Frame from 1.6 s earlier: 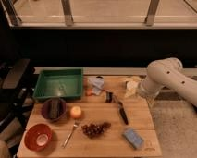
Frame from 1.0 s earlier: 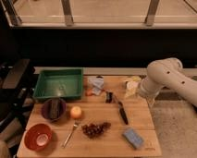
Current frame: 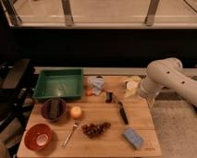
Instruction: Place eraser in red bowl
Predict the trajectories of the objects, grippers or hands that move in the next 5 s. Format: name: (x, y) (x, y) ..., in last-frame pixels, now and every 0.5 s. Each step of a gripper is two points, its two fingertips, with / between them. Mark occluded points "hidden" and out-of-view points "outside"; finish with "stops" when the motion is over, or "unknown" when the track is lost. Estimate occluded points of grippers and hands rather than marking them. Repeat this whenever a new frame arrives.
robot's right gripper: (128, 98)/(151, 105) (128, 98)/(151, 105) (123, 97)/(146, 103) (102, 99)/(124, 103) (94, 100)/(116, 103) (92, 97)/(114, 100) (72, 89)/(93, 93) (66, 90)/(87, 92) (58, 92)/(80, 93) (44, 100)/(66, 98) (46, 104)/(67, 102)

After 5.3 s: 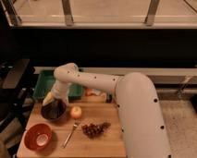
black eraser: (55, 109) (55, 109) (55, 109) (55, 109) (56, 108) (56, 108) (54, 110) (50, 109) (52, 104) (50, 113) (41, 124)
robot's right gripper: (47, 104)/(68, 104) (47, 102)/(68, 102) (45, 97)/(67, 96) (39, 99)/(61, 99) (46, 101)/(66, 102) (45, 104)/(65, 105) (47, 108)/(58, 109) (53, 107)/(54, 107) (57, 101)/(58, 101) (56, 110)/(57, 110) (41, 125)/(51, 125)

